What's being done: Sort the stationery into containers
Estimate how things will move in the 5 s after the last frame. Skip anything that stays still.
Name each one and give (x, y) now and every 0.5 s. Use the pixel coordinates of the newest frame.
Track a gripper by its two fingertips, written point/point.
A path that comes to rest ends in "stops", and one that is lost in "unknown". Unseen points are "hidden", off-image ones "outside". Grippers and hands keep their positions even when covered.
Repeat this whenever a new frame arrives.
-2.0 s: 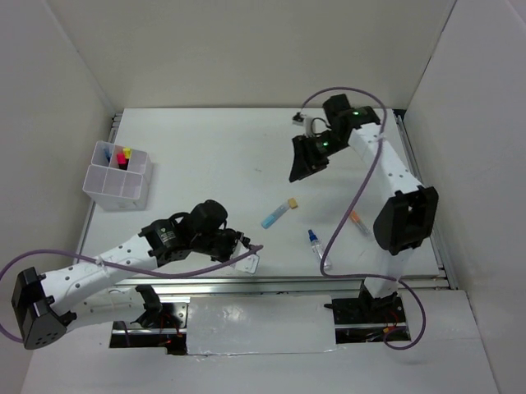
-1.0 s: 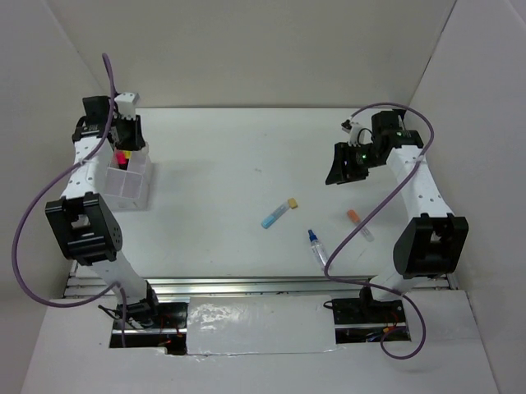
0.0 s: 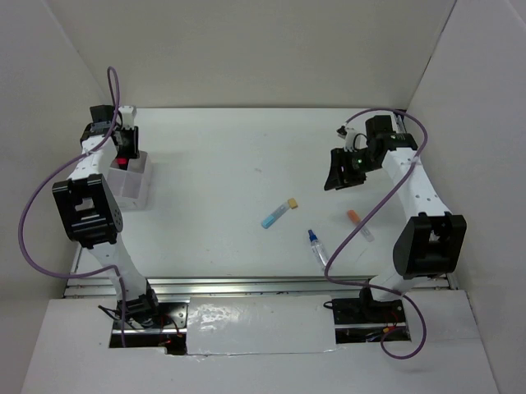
clear bottle with blue cap: (320, 250) (320, 250) (320, 250) (320, 250) (311, 249) (269, 221) (245, 218) (241, 216) (238, 215) (221, 205) (186, 185)
robot's left gripper: (130, 155)/(138, 155) (128, 141)/(141, 143) (157, 152)/(176, 160) (162, 158)/(180, 165) (172, 167)/(188, 173) (208, 188)/(214, 197) (217, 186)/(222, 194) (225, 190)/(227, 200) (226, 194)/(228, 199) (227, 196)/(227, 196) (197, 178)/(198, 179)
robot's right gripper: (325, 188)/(335, 188) (324, 206)/(335, 204) (312, 241)/(328, 236) (308, 254)/(323, 250) (304, 252)/(312, 249) (265, 221)/(269, 214) (242, 225)/(244, 217) (236, 223)/(239, 215) (233, 222)/(236, 215) (232, 222)/(236, 214) (239, 211)/(250, 195)

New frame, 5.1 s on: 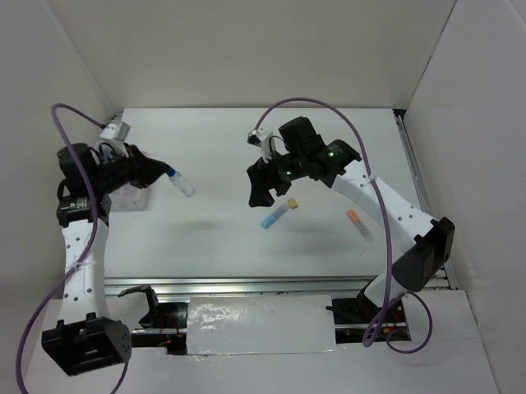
clear bottle with blue cap: (179, 181) (91, 163) (90, 170) (91, 174) (97, 184) stops
robot's left gripper: (167, 164)/(169, 165) (66, 151)/(69, 151) (77, 153)/(79, 153) (80, 156)/(82, 156) (81, 158)/(92, 159) (88, 140)/(104, 143) (228, 181)/(234, 191) (267, 214)/(274, 221) (283, 201)/(291, 208) (279, 204)/(287, 210) (275, 210)/(279, 213)
robot's right gripper: (249, 204)/(262, 189) (264, 204)/(280, 191) (268, 196)/(284, 184) (269, 193)/(286, 182) (273, 193)/(290, 184) (276, 197)/(291, 191) (295, 189)/(311, 187) (334, 201)/(351, 196) (346, 203)/(365, 196) (349, 204)/(368, 196) (340, 206)/(357, 193)

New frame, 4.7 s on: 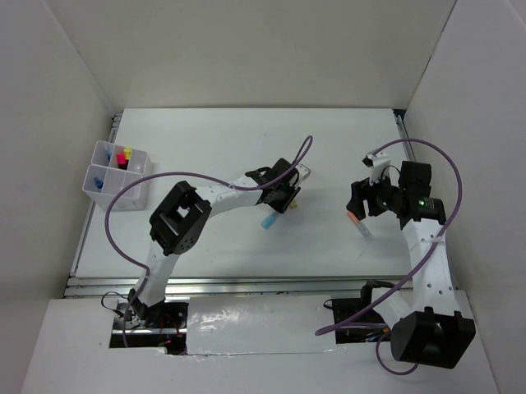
light blue highlighter: (275, 215) (270, 213) (267, 216) (269, 230) (271, 239) (273, 242) (274, 245) (274, 245) (274, 245) (271, 243) (266, 223)
robot's left gripper: (280, 205)/(285, 209) (271, 207)/(276, 209) (272, 206)/(276, 206) (272, 216)/(276, 216) (276, 224)/(280, 224) (277, 222)/(277, 222) (240, 195)/(249, 197) (219, 196)/(232, 199) (206, 187)/(216, 191) (210, 189)/(220, 194) (206, 178)/(216, 188)
robot's right gripper: (348, 206)/(365, 197) (329, 208)/(343, 191) (289, 237)/(288, 214) (281, 249)/(274, 231) (274, 243)/(267, 230) (273, 243)/(267, 234) (289, 238)/(285, 224) (284, 237)/(276, 224) (286, 251)/(273, 237) (281, 245)/(273, 236) (276, 233)/(274, 228)

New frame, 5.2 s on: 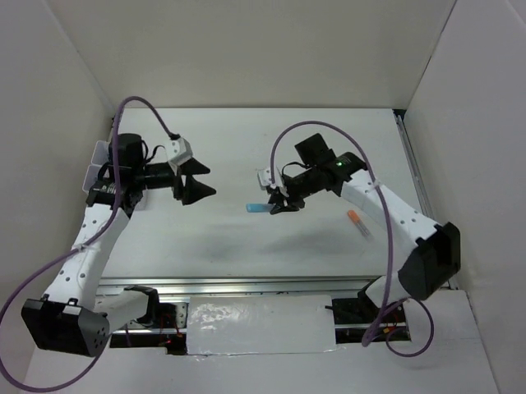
light blue highlighter: (264, 209) (261, 225) (261, 234) (257, 236) (257, 238) (250, 233) (190, 171) (118, 164) (106, 167) (109, 174) (117, 190)
robot's left gripper: (211, 171)/(217, 190) (240, 204)/(233, 230) (248, 215)/(241, 235) (252, 226)/(246, 241) (253, 234)/(249, 241) (247, 231)/(245, 239) (191, 169)/(194, 173) (122, 159)/(128, 161) (102, 168)/(108, 169) (104, 166)/(113, 168) (113, 149)/(128, 153)
robot's right gripper: (270, 212)/(268, 206) (267, 231)/(265, 226) (268, 241)/(265, 236) (263, 241)/(260, 236) (262, 242)/(259, 237) (269, 231)/(263, 213) (310, 184)/(315, 168) (312, 201)/(319, 185) (316, 206)/(323, 190) (329, 205)/(341, 194) (366, 214)/(379, 208)

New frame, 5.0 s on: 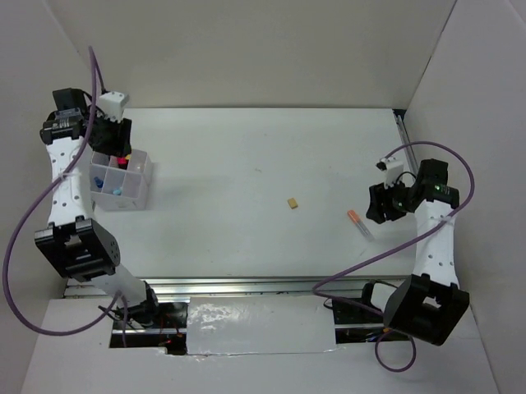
orange highlighter: (360, 225) (360, 225) (360, 225) (358, 224) (299, 205) (266, 217) (263, 217) hidden hidden (230, 190) (161, 163)
robot's left gripper: (117, 145)/(132, 150) (175, 144)/(193, 159) (182, 150)/(199, 165) (186, 155)/(203, 166) (217, 179)/(229, 181) (239, 194)/(248, 195) (245, 205)/(252, 205) (246, 211)/(251, 210) (246, 207)/(250, 206) (243, 200)/(245, 200) (135, 144)/(141, 144)
robot's right gripper: (367, 215)/(380, 210) (367, 228)/(379, 223) (358, 229)/(369, 224) (356, 225)/(360, 223) (287, 211)/(289, 206) (266, 220)/(269, 214) (261, 219)/(264, 213) (255, 213)/(258, 207) (254, 215)/(257, 208) (251, 221)/(260, 201) (270, 198)/(284, 181)

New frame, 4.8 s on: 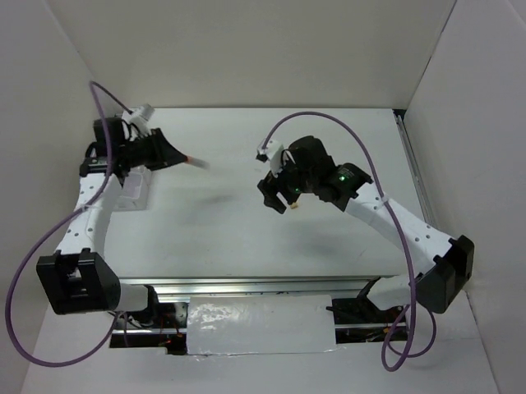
orange highlighter: (193, 161) (113, 167) (107, 167) (115, 175) (119, 179) (119, 179) hidden (119, 179) stops
small tan eraser: (293, 203) (293, 203) (293, 203) (293, 203) (293, 203) (293, 203) (276, 200) (264, 196) (260, 185) (256, 182) (254, 183)
robot's left gripper: (184, 159)/(188, 158) (107, 159)/(114, 159) (102, 163)/(108, 163) (103, 167)/(117, 167) (111, 157)/(128, 157) (132, 150)/(154, 155) (190, 169)/(203, 183) (229, 190)/(243, 199) (231, 181)/(243, 178) (242, 184)/(253, 183) (246, 182)/(255, 182)
robot's right gripper: (264, 203)/(277, 184) (270, 198)/(284, 184) (275, 198)/(288, 185) (285, 199)/(296, 192) (289, 207)/(298, 202) (287, 205)/(295, 201) (273, 200)/(276, 199) (261, 190)/(262, 190) (261, 170)/(264, 171) (253, 177)/(256, 179) (249, 180)/(252, 181)

